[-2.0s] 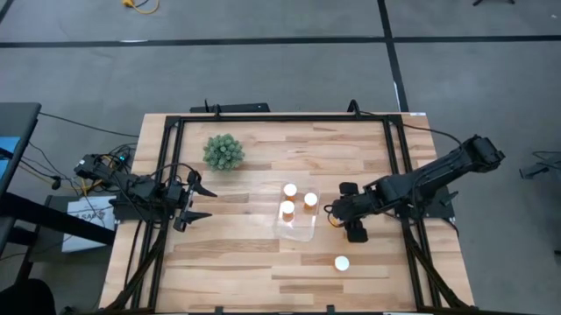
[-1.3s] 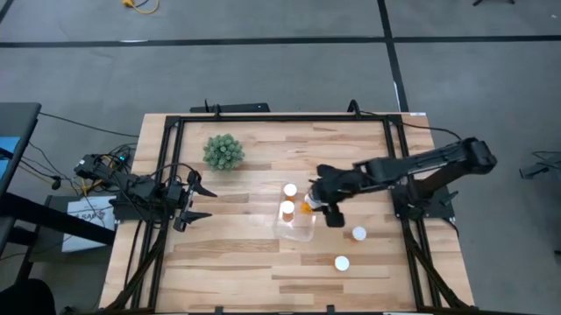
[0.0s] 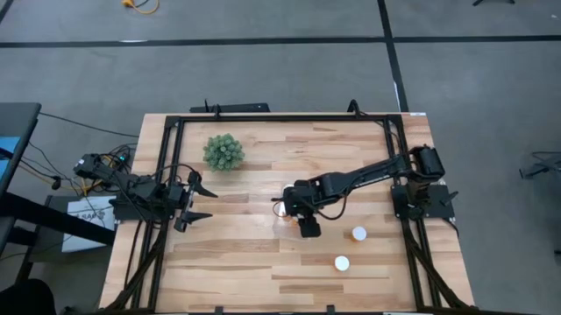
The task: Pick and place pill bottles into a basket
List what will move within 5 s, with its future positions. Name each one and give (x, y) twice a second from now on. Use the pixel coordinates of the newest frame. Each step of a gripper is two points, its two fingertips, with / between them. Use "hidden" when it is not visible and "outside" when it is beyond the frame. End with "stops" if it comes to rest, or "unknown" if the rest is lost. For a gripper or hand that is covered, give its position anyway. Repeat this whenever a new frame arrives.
robot's right gripper: (299, 222)/(297, 210) (301, 220)/(300, 207) (308, 214)/(305, 199) (335, 210)/(334, 196) (363, 229)/(361, 214) (370, 236)/(366, 222) (366, 238)/(362, 223) (363, 241)/(358, 226) (360, 242)/(355, 228) (357, 239)/(354, 227) (343, 234)/(339, 221)

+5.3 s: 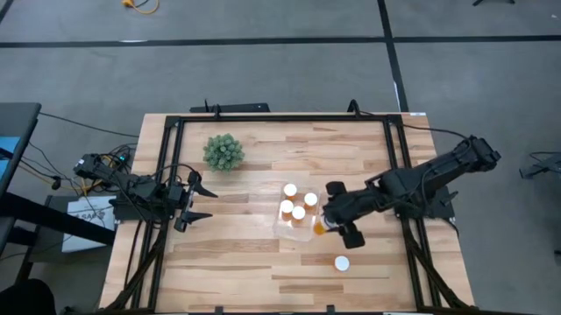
orange pill bottle with white cap: (324, 225) (301, 220) (288, 220) (286, 218) (288, 220) stops
robot's right gripper: (327, 230)/(323, 218) (307, 226)/(304, 214) (288, 226)/(285, 214) (287, 221)/(284, 210) (289, 225)/(286, 214) (282, 225)/(280, 215) (276, 221)/(274, 213) (314, 231)/(305, 214) (325, 231)/(314, 211) (345, 239)/(337, 219) (356, 253)/(347, 232)

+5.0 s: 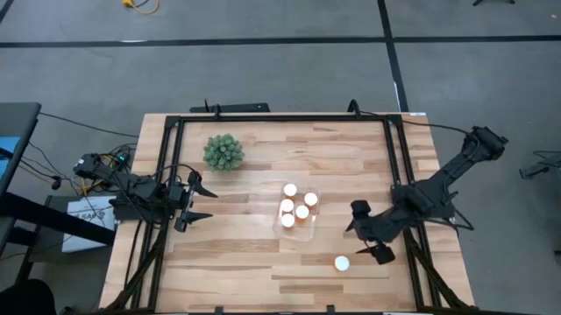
orange pill bottle with white cap: (341, 263) (341, 263) (341, 263) (341, 263) (341, 263) (338, 261) (328, 257) (315, 247) (306, 225) (305, 225) (301, 230)
robot's right gripper: (356, 253)/(347, 232) (352, 256)/(345, 236) (360, 265)/(347, 246) (357, 267)/(344, 249) (348, 273)/(336, 255) (340, 267)/(334, 257) (334, 265)/(328, 254) (315, 257)/(310, 249) (305, 226)/(301, 217) (308, 231)/(303, 223) (303, 237)/(299, 228)

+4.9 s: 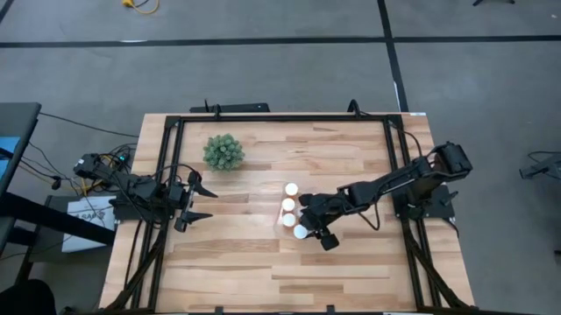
robot's right gripper: (304, 237)/(299, 228) (302, 232)/(296, 219) (299, 234)/(292, 219) (281, 232)/(274, 215) (286, 207)/(279, 191) (328, 221)/(314, 204) (364, 217)/(348, 201) (368, 214)/(354, 198) (373, 212)/(358, 198) (376, 213)/(360, 198) (380, 215)/(364, 202)

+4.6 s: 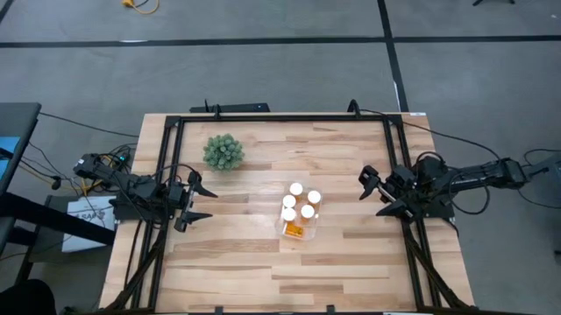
robot's right gripper: (376, 213)/(361, 199) (382, 215)/(365, 202) (374, 220)/(359, 207) (364, 220)/(352, 204) (359, 216)/(349, 200) (362, 214)/(351, 198) (378, 209)/(366, 193) (366, 199)/(359, 182) (361, 190)/(357, 174) (355, 197)/(351, 181) (355, 202)/(350, 187)

